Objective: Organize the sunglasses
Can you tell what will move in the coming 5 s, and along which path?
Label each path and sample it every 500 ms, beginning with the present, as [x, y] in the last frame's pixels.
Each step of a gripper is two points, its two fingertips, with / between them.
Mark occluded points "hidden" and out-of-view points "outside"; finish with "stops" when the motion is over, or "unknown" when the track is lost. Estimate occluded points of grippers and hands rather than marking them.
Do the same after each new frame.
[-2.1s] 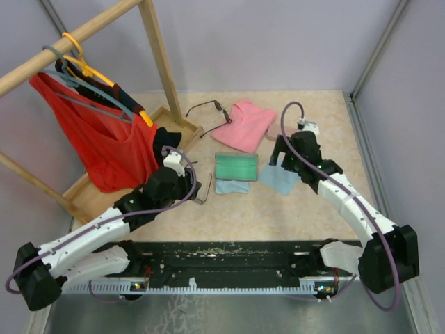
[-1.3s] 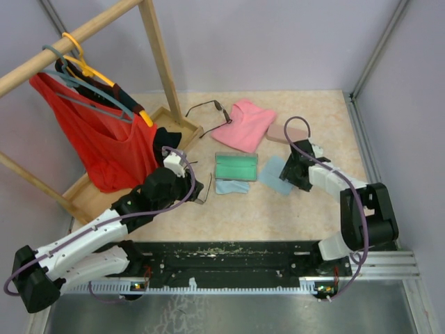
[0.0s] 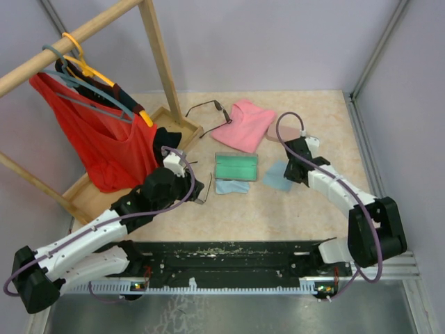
light blue cleaning cloth: [280, 175] [271, 183] [257, 202] [246, 218] stops
robot's left gripper: [194, 183]/[203, 185] [189, 182]/[199, 184] [181, 183]/[191, 184] [185, 189]/[195, 190] [205, 205]/[212, 207] [220, 208]/[227, 209] [222, 205]/[232, 207] [223, 208]/[233, 211] [225, 209]/[231, 211] [230, 211]/[232, 212] [229, 213]/[229, 213]
robot's right gripper: [292, 176]/[292, 176] [272, 173]/[272, 173] [234, 188]/[234, 188] [261, 216]/[263, 215] [258, 208]/[271, 207] [265, 198]/[277, 199] [267, 196]/[279, 198] [266, 197]/[278, 199] [267, 198]/[279, 199] [267, 198]/[279, 200] [262, 201]/[274, 202]

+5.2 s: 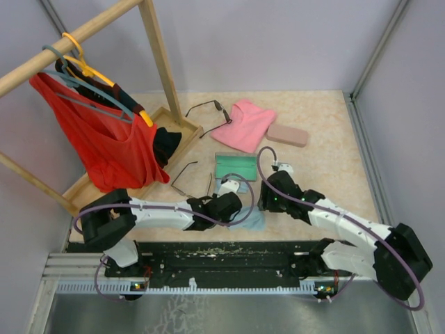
robot's left gripper: [227, 214]/[227, 214] [228, 214]/[228, 214] [229, 215]/[229, 215] [229, 215]/[229, 215] [229, 215]/[229, 215] [228, 216]/[228, 216] [229, 215]/[229, 215] [232, 202]/[232, 202] stops
robot's right gripper: [259, 203]/[272, 204] [253, 201]/[262, 200] [253, 206]/[262, 204] [251, 207]/[260, 205] [250, 209]/[261, 206] [251, 209]/[259, 208] [250, 207]/[250, 207] [256, 209]/[257, 208] [260, 201]/[260, 201] [261, 207]/[261, 207] [258, 215]/[258, 215]

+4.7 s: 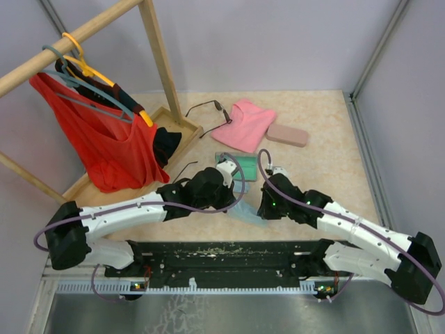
robot's left gripper: [235, 200]/[235, 200] [234, 206]/[234, 206] [238, 193]/[238, 193] [239, 202]/[239, 202] [240, 213]/[240, 213] [235, 221]/[235, 221] stops
robot's right gripper: [259, 213]/[259, 213] [257, 212]/[257, 212] [263, 198]/[263, 198] [266, 202]/[267, 202] [266, 211]/[271, 212] [266, 210]/[274, 211] [258, 216]/[264, 215] [259, 212]/[266, 212] [258, 214]/[264, 213] [260, 214]/[261, 214] [260, 208]/[261, 208]

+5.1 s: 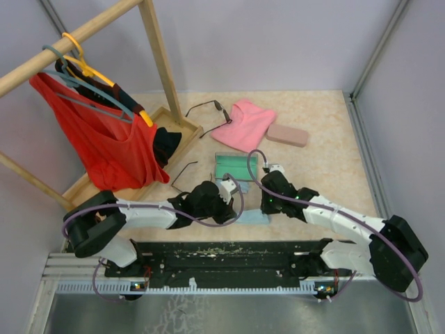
robot's left gripper: [236, 215]/[236, 215] [243, 196]/[243, 196] [242, 193]/[242, 193] [239, 200]/[239, 200] [238, 204]/[238, 204] [237, 207]/[237, 207] [242, 198]/[242, 198] [239, 199]/[239, 199] [239, 198]/[239, 198] [238, 207]/[238, 207] [237, 212]/[237, 212]
robot's right gripper: [262, 207]/[262, 207] [267, 193]/[267, 193] [268, 188]/[268, 188] [266, 196]/[267, 196] [266, 203]/[266, 203] [266, 202]/[266, 202] [265, 191]/[265, 191] [269, 193]/[269, 193] [267, 195]/[268, 195] [266, 202]/[267, 202] [263, 211]/[265, 210]

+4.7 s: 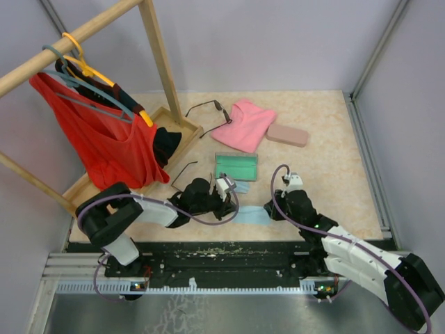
robot's left gripper: [238, 209]/[238, 209] [237, 215]/[237, 215] [234, 216]/[236, 219] [227, 203]/[230, 206] [226, 203]/[231, 207] [225, 203]/[231, 207] [223, 197]/[232, 201] [232, 197]/[238, 200] [231, 204]/[239, 207] [231, 204]/[240, 207] [229, 206]/[240, 210]
robot's right gripper: [265, 205]/[267, 205] [263, 214]/[266, 214] [265, 215]/[269, 215] [267, 206]/[274, 207] [265, 211]/[272, 212] [265, 210]/[269, 211] stops

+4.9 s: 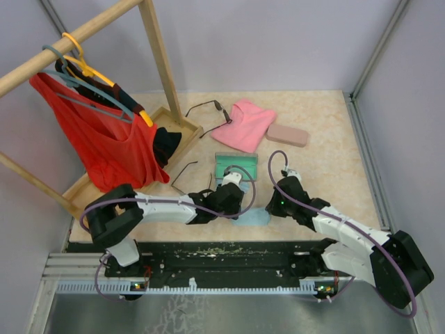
light blue cleaning cloth: [250, 216] [250, 216] [250, 216] [250, 216] [250, 216] [249, 215] [246, 210] [242, 202] [238, 185] [238, 176] [237, 175]
robot's left gripper: [230, 206]/[240, 210] [227, 208]/[238, 211] [230, 207]/[239, 210] [231, 208]/[237, 210] [234, 211]/[235, 211] [234, 209]/[234, 209] [231, 200]/[231, 200] [226, 191]/[226, 191] [224, 177]/[224, 177] [223, 169]/[223, 169] [222, 167]/[222, 167]
robot's right gripper: [267, 208]/[267, 208] [266, 207]/[267, 207] [266, 207]/[266, 207] [266, 206]/[266, 207] [266, 207]/[266, 207] [264, 204]/[264, 204] [263, 203]/[263, 203] [256, 193]/[256, 193] [250, 176]/[250, 176] [252, 169]/[253, 169] [250, 164]/[250, 164]

